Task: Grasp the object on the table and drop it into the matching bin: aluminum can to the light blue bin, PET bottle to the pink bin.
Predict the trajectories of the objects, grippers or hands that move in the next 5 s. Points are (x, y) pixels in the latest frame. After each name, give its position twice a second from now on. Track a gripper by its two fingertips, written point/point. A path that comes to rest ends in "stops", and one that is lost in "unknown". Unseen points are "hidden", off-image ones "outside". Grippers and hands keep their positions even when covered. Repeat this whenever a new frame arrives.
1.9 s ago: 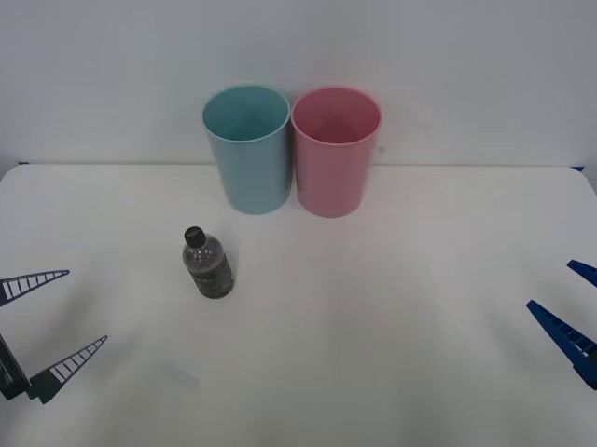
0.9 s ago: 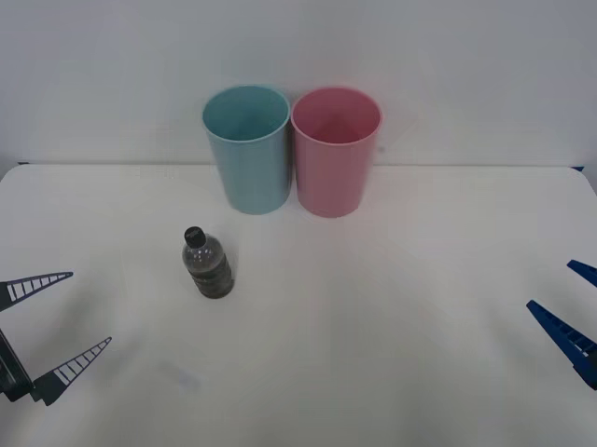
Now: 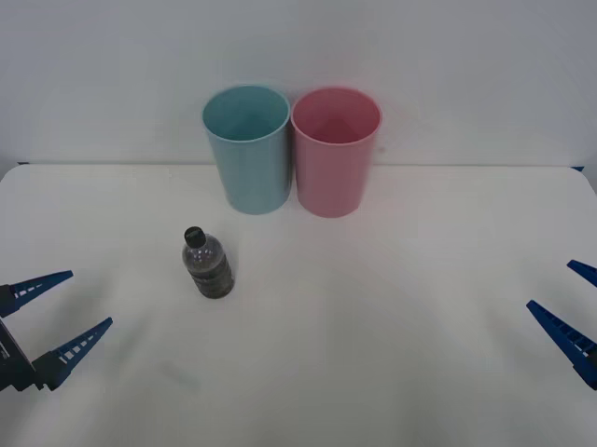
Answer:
PET bottle with black cap: (208, 264) (208, 264) (208, 264) (208, 264) (208, 263) (208, 262) (207, 261) (204, 257) (185, 246) (150, 203) (115, 132)
robot's left gripper: (109, 321)/(72, 277) (122, 317)/(84, 278) (171, 304)/(134, 268) (193, 289)/(156, 256) (211, 280)/(176, 248) (230, 271)/(196, 241) (235, 268)/(204, 241) (222, 259)/(215, 252) (206, 248)/(199, 242) (169, 203)/(161, 197) (138, 131)/(129, 125)

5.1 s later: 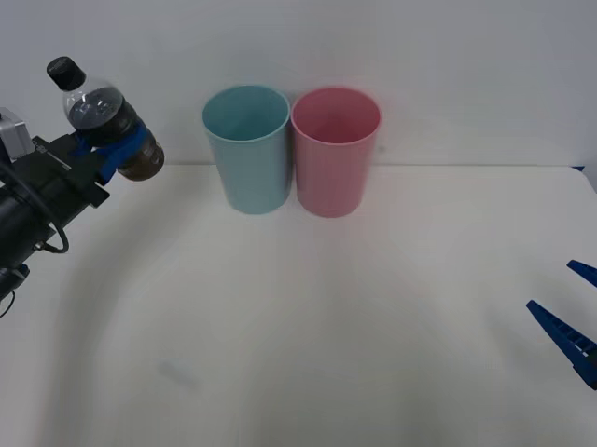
PET bottle with black cap: (110, 123) (165, 94) (221, 66) (275, 43) (328, 41) (358, 41) (351, 89) (340, 142) (336, 154) (334, 160) (334, 160)
robot's left gripper: (136, 123)/(127, 117) (156, 81)/(145, 75) (232, 52)/(222, 47) (300, 44)/(290, 39) (353, 39)/(343, 34) (373, 43)/(362, 38) (381, 48)/(346, 29) (371, 51)/(321, 23) (322, 65)/(275, 36) (235, 104)/(190, 67) (155, 155)/(108, 110)

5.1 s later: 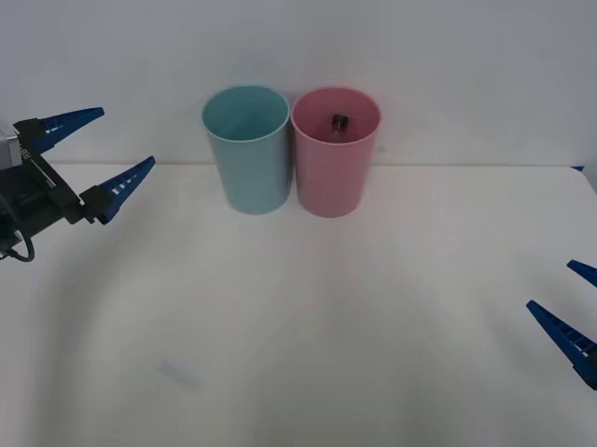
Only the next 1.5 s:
robot's left gripper: (147, 162)/(100, 116) (88, 228)/(39, 179) (58, 275)/(9, 228) (45, 291)/outside

